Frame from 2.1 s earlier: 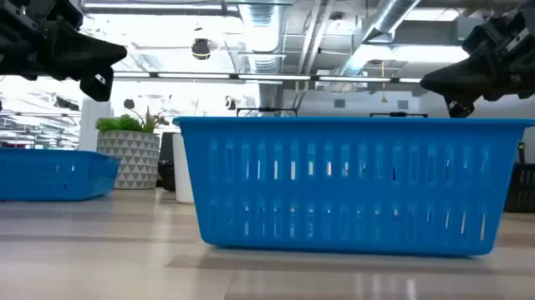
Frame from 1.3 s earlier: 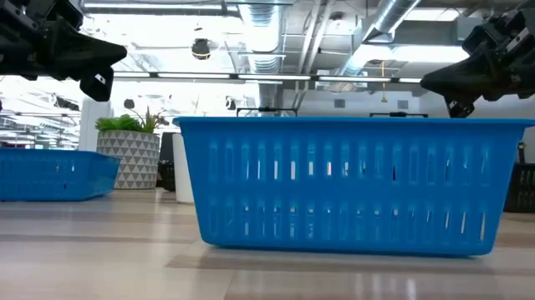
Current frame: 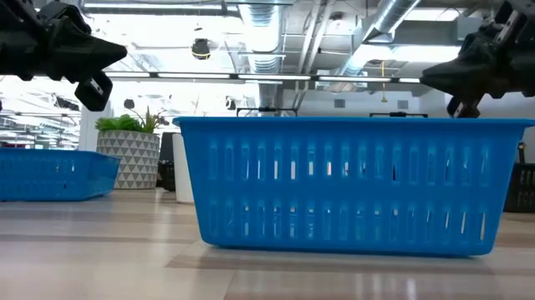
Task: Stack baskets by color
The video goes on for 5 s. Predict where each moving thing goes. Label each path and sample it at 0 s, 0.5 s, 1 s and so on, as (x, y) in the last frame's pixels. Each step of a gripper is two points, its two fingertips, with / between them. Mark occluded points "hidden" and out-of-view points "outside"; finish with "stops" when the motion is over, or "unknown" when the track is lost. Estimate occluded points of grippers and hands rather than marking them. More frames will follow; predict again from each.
blue slotted basket: (351, 185) (351, 185) (351, 185) (351, 185) (351, 185) (351, 185) (348, 185) (331, 184) hidden (286, 83) (291, 128)
robot's left gripper: (123, 51)/(123, 51) (128, 25)/(127, 23) outside (109, 55)/(112, 40) (39, 88)/(43, 78) (44, 88)/(47, 79) (44, 88)/(47, 79) (48, 89)/(52, 80) stops
robot's right gripper: (421, 74)/(418, 83) (417, 43)/(414, 53) outside (405, 85)/(415, 95) (354, 59)/(363, 80) (354, 101)/(355, 117) (364, 165)/(360, 172) (384, 178)/(384, 178) outside (304, 62)/(306, 63) (308, 136)/(311, 137)

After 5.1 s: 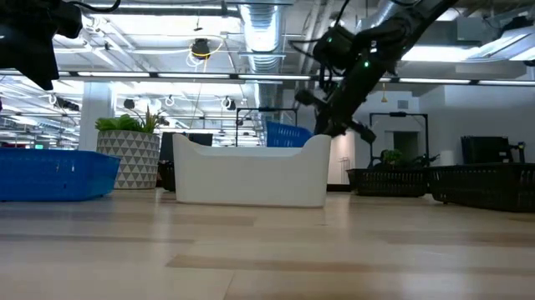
blue slotted basket: (293, 144) (295, 161) hidden hidden hidden hidden hidden hidden hidden hidden hidden
black slotted basket: (493, 187) (493, 187) (493, 187) (493, 187) (493, 187) (493, 187) (489, 186) (442, 139) (405, 114) (396, 136) (389, 146)
robot's right gripper: (311, 147)/(312, 148) (317, 157)/(322, 160) (309, 145)/(323, 152) (408, 127)/(422, 130) (450, 148)/(472, 145) (459, 191)/(485, 185) (470, 197)/(475, 196) (441, 142)/(441, 142) (401, 123)/(401, 123) (396, 146)/(396, 146) (391, 152)/(391, 152)

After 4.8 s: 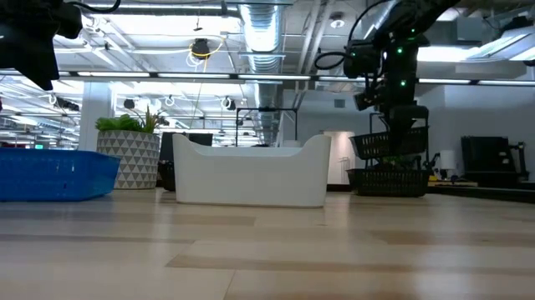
black slotted basket: (390, 143) (388, 151) (385, 158) (387, 161) (390, 164) (390, 168) (387, 176) stops
robot's right gripper: (394, 151)/(394, 151) (390, 155)/(390, 155) (386, 163)/(386, 163) (397, 174)/(397, 174) (394, 175)/(393, 174) (385, 164)/(383, 161) (381, 135)/(383, 138) (285, 83)/(291, 90) (223, 87)/(231, 89) (196, 132)/(204, 129) (201, 165)/(209, 161)

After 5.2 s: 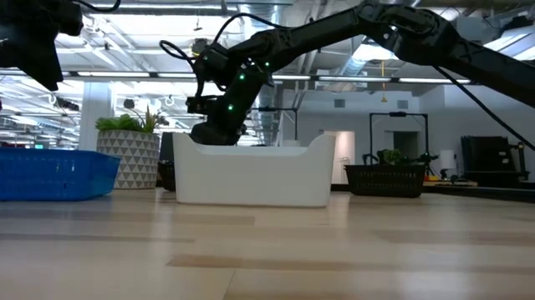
black slotted basket: (194, 177) (197, 171) (213, 142) (286, 119) (360, 97) (376, 130) (377, 160) (376, 165) (378, 166) (379, 171) (379, 176)
robot's right gripper: (202, 166)/(210, 162) (213, 183)/(217, 180) (215, 141)/(215, 140) (302, 35)/(302, 35) (373, 81)/(373, 81) (378, 146)/(378, 146) (384, 159)/(384, 159) (386, 170)/(386, 170) (381, 165)/(383, 164) (379, 125)/(383, 127) (423, 155)/(427, 154)

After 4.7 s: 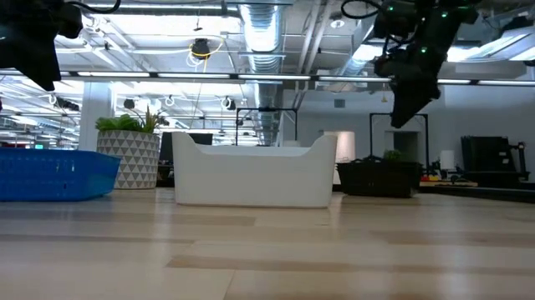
robot's left gripper: (52, 90)/(56, 81) (52, 90)/(56, 81) (52, 90)/(56, 81) (53, 90)/(57, 81) (57, 90)/(61, 82) (57, 89)/(61, 82) (58, 89)/(60, 82) (62, 89)/(64, 83) stops
robot's right gripper: (393, 127)/(397, 128) (425, 163)/(429, 163) (411, 163)/(416, 162) (442, 109)/(445, 112) outside outside outside outside outside outside outside

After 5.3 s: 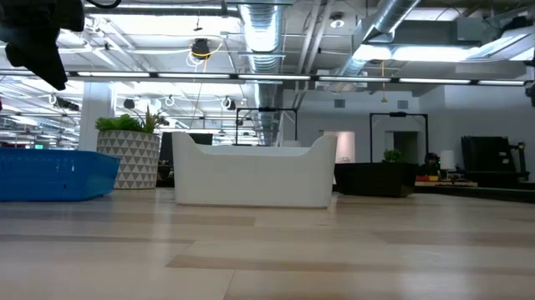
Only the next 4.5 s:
white plastic bin: (253, 172) (253, 172) (253, 172) (257, 172) (267, 172) (276, 172) (287, 172) (298, 172) (306, 172) (308, 172)
white plastic bin: hidden (493, 132) (382, 72) (302, 67) (293, 87) (284, 108) (288, 121) (303, 129) (310, 139) (311, 149)
robot's right gripper: outside (518, 156)/(518, 156) (326, 78)/(326, 78) (263, 66)/(263, 66) (247, 83)/(247, 83) (249, 109)/(250, 109) (263, 128)/(263, 128) (281, 135)/(281, 135) (294, 154)/(294, 154) (304, 162)/(301, 162)

